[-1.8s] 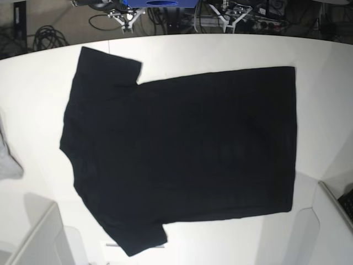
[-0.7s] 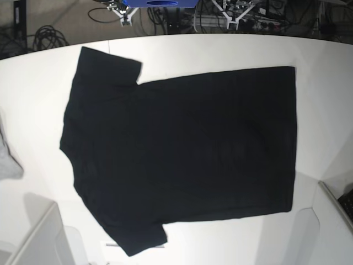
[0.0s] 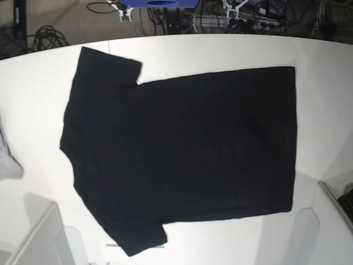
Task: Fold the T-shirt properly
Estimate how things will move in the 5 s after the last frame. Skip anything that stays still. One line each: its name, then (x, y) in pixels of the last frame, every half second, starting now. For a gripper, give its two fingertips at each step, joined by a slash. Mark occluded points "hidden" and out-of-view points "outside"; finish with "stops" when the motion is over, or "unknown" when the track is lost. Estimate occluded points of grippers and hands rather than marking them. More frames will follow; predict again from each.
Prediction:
robot's left gripper: (228, 1)/(228, 1) outside outside (261, 12)/(261, 12) (286, 36)/(285, 36) (312, 51)/(290, 52) (311, 51)/(290, 55) (308, 54)/(292, 57) (308, 63)/(295, 67) (314, 63)/(302, 69) (305, 64)/(295, 70)
robot's right gripper: (131, 3)/(130, 3) outside (114, 2)/(114, 2) (82, 23)/(82, 23) (70, 61)/(69, 61) (72, 81)/(60, 73) (67, 87)/(60, 76) (81, 85)/(73, 75) (88, 84)/(79, 75) (88, 77)/(87, 77) (88, 77)/(88, 76)

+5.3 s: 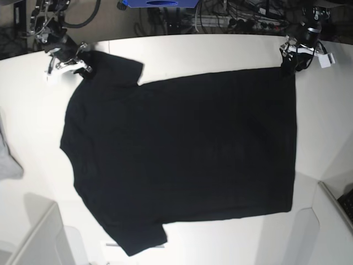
black T-shirt: (175, 149) (175, 149) (174, 147) (172, 138) (174, 133) (175, 129) (176, 129) (176, 133) (177, 142) (177, 148) (178, 151)
robot's left gripper: (296, 71)/(286, 77) (290, 78)/(281, 84) (284, 80)/(283, 80) (285, 70)/(285, 70) (285, 55)/(284, 55) (283, 62)/(283, 62) (283, 72)/(283, 72) (287, 83)/(287, 83) (293, 95)/(293, 96) (295, 95)/(294, 95) (297, 102)/(296, 102)
robot's right gripper: (88, 77)/(88, 76) (88, 76)/(88, 76) (88, 76)/(87, 76) (79, 66)/(78, 65) (81, 56)/(81, 56) (80, 64)/(79, 63) (78, 82)/(77, 81) (82, 105)/(82, 105) (81, 121)/(81, 120) (86, 130)/(86, 130) (89, 141)/(89, 141)

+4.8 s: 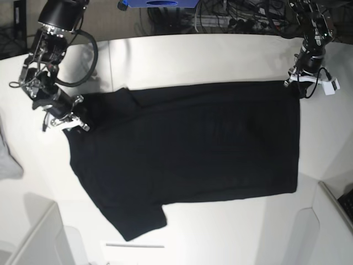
robot's left gripper: (296, 99)/(296, 100) (299, 105)/(298, 106) (298, 116)/(298, 117) (303, 124)/(303, 124) (302, 125)/(302, 125) (329, 117)/(316, 132) (329, 74)/(316, 88) (316, 89)/(304, 101) (312, 96)/(300, 109) (306, 104)/(293, 117) (302, 108)/(295, 115)
robot's right gripper: (87, 136)/(86, 135) (93, 145)/(93, 145) (93, 152)/(93, 151) (91, 155)/(91, 154) (92, 154)/(92, 154) (66, 151)/(59, 141) (72, 117)/(65, 101) (73, 113)/(67, 97) (78, 118)/(73, 102) (75, 124)/(71, 108) (75, 126)/(70, 110)

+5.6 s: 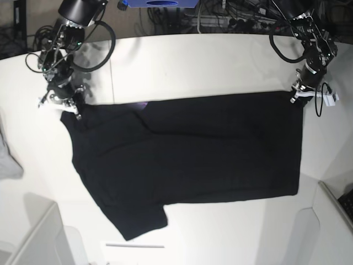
black T-shirt: (179, 155) (179, 147) (180, 137) (179, 125) (179, 113) (179, 109) stops
robot's left gripper: (298, 109)/(297, 109) (298, 103)/(298, 104) (301, 89)/(300, 89) (301, 77)/(300, 77) (302, 67)/(301, 67) (302, 62)/(301, 63) (320, 60)/(309, 66) (343, 69)/(327, 78) (337, 98)/(319, 104) (327, 117)/(322, 119) (332, 116)/(321, 119)
robot's right gripper: (73, 115)/(73, 114) (71, 108)/(71, 108) (66, 97)/(66, 97) (66, 82)/(66, 81) (64, 67)/(63, 67) (64, 63)/(64, 63) (69, 66)/(63, 57) (37, 83)/(31, 72) (55, 130)/(48, 121) (69, 162)/(61, 153) (89, 181)/(76, 171)

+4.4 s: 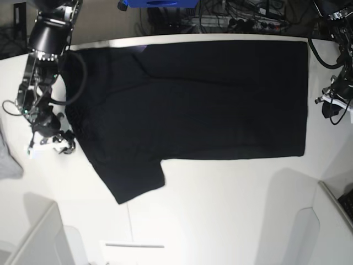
robot's left gripper: (328, 117)/(324, 118) (330, 116)/(320, 120) (336, 117)/(323, 120) (336, 119)/(324, 122) (336, 122)/(322, 128) (326, 139)/(308, 149) (322, 151)/(303, 160) (309, 156)/(290, 164) (301, 158)/(297, 159) (299, 158)/(298, 158) (302, 162)/(302, 162)
robot's right gripper: (67, 153)/(60, 145) (83, 179)/(70, 168) (99, 187)/(84, 180) (110, 184)/(94, 179) (105, 181)/(103, 180) (105, 179)/(104, 179) (105, 178)/(104, 178) (105, 178)/(105, 178) (105, 178)/(104, 178) (110, 178)/(110, 178) (101, 185)/(101, 185)

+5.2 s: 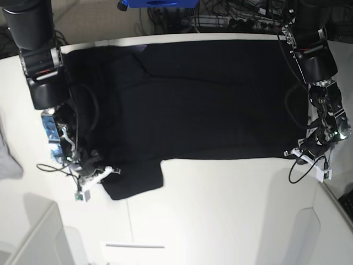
black T-shirt: (180, 107) (179, 106) (178, 101) (179, 93) (179, 88) (180, 85) (180, 82) (180, 81) stops
robot's left gripper: (298, 164)/(298, 164) (296, 151)/(295, 151) (308, 143)/(307, 143) (311, 131)/(311, 131) (304, 121)/(303, 121) (309, 113)/(308, 113) (308, 105)/(307, 105) (307, 101)/(306, 101) (308, 100)/(307, 100) (307, 92)/(306, 92) (306, 88)/(305, 88)
robot's right gripper: (103, 185)/(103, 185) (93, 179)/(92, 179) (89, 170)/(89, 170) (79, 157)/(79, 157) (74, 144)/(74, 144) (72, 132)/(71, 132) (70, 119)/(70, 119) (72, 107)/(72, 107) (64, 104)/(64, 104) (68, 95)/(68, 95) (68, 93)/(68, 93)

